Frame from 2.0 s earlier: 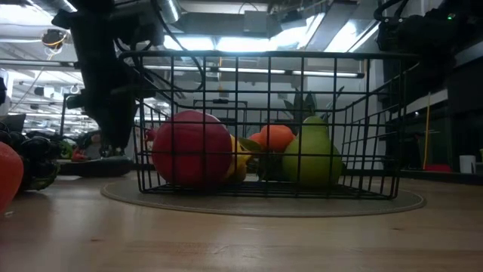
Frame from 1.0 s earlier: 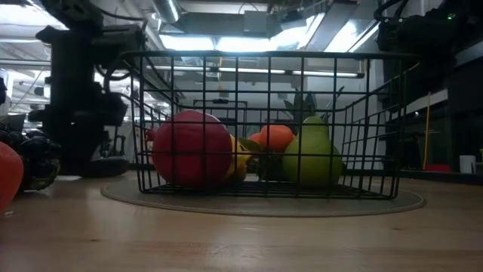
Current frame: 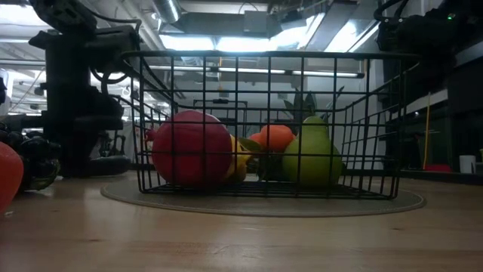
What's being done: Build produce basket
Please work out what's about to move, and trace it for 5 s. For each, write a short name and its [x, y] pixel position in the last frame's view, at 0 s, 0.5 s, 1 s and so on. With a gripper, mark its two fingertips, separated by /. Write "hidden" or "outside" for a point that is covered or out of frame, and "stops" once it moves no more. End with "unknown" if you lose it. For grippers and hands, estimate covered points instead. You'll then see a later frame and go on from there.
purple eggplant: [94, 166] [158, 92] [209, 32] [262, 75] [310, 175] [310, 178] [311, 178] [312, 178] [314, 178] stops
black wire fruit basket: [269, 125] [269, 125] [269, 125] [269, 125] [269, 125] [270, 125] [272, 125] [274, 125] [277, 125] stops
robot's left gripper: [73, 178]/[75, 178] [135, 100]/[136, 100] [218, 26]/[217, 24] [255, 25]/[254, 11] [255, 26]/[255, 11] [152, 46]/[148, 24] [48, 67]/[31, 48] outside [1, 193]/outside outside outside

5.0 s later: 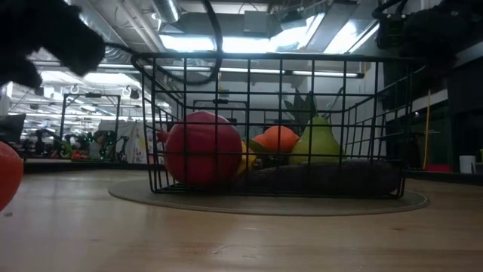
purple eggplant: [317, 178] [317, 178] [317, 178] [317, 178] [317, 178] [317, 178] [317, 178] [311, 178] [302, 178] [291, 178] [291, 178]
dark grape bunch: hidden hidden [205, 2] [264, 4] [274, 28] [283, 77] [292, 125] [290, 145] [280, 146] [270, 145] [270, 145]
black wire fruit basket: [278, 125] [278, 125] [278, 125] [278, 125] [278, 125] [278, 125] [278, 125] [271, 125] [260, 125] [251, 125] [251, 125]
round woven placemat: [269, 196] [269, 196] [269, 196] [269, 196] [269, 196] [269, 196] [269, 196] [263, 196] [252, 196] [243, 196] [243, 196]
robot's left gripper: outside outside outside outside outside outside outside [267, 7]/outside [264, 12]/[266, 2] [260, 20]/[262, 10] [253, 31]/[255, 21]
robot's right gripper: [390, 106]/[391, 111] [388, 105]/[389, 110] [389, 105]/[389, 110] [389, 105]/[389, 110] [388, 105]/[389, 110] [388, 105]/[389, 110] [395, 105]/[396, 112] [402, 113]/[406, 121] [355, 124]/[361, 132] [372, 105]/[377, 111] outside

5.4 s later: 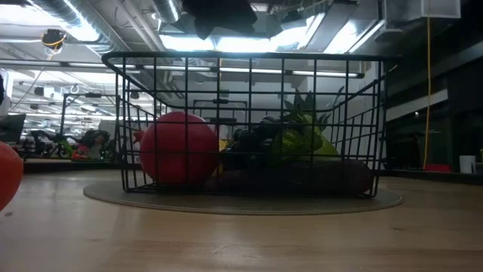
yellow pear: hidden hidden hidden [440, 166] [437, 166] [432, 166] [428, 167] [451, 155] [434, 134] [423, 123] [406, 91]
robot's right gripper: outside outside outside outside outside outside outside outside [455, 96]/[455, 96] [443, 90]/[443, 90] [425, 58]/[425, 58]

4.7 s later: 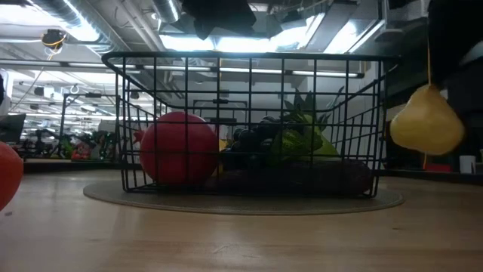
yellow pear: [427, 122] [392, 70] [357, 28] [322, 33] [303, 38] [298, 42] [295, 42] [293, 40] [295, 51] [302, 82] [310, 113]
robot's left gripper: [253, 32]/[254, 23] [253, 32]/[254, 23] [253, 32]/[254, 23] [219, 26]/[218, 16] [152, 42]/[146, 33] [136, 40]/[125, 31] [140, 7]/outside stops
robot's right gripper: [441, 86]/[441, 86] [423, 38]/[423, 38] outside [341, 3]/[341, 3] [308, 0]/[308, 0] [304, 8]/[304, 8] [303, 8]/[303, 8] [297, 3]/[297, 3] [295, 2]/[295, 2] outside outside

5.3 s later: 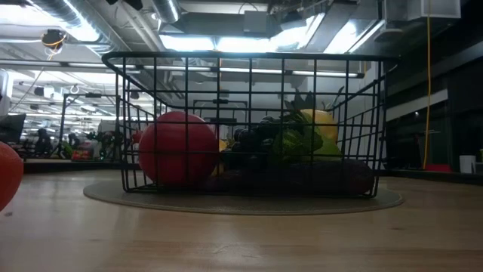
red chili pepper: hidden hidden hidden hidden hidden hidden hidden hidden [474, 242] [472, 176] [470, 66]
robot's right gripper: outside outside/[468, 24] outside outside outside outside outside outside outside outside outside

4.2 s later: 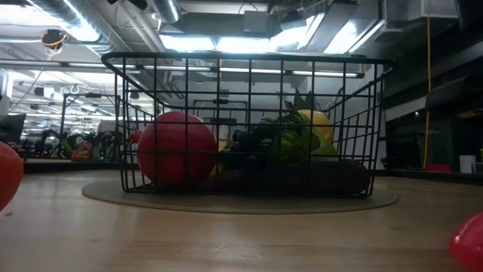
red chili pepper: [474, 242] [471, 132] [469, 44] hidden hidden [303, 14] [284, 6] [268, 17] [253, 33] [247, 39] [247, 39]
robot's right gripper: outside outside outside outside outside [312, 10]/[315, 8] [267, 2]/[265, 8] [256, 33]/[256, 39] [247, 50]/[247, 58] [245, 44]/[244, 54] [245, 42]/[244, 56]

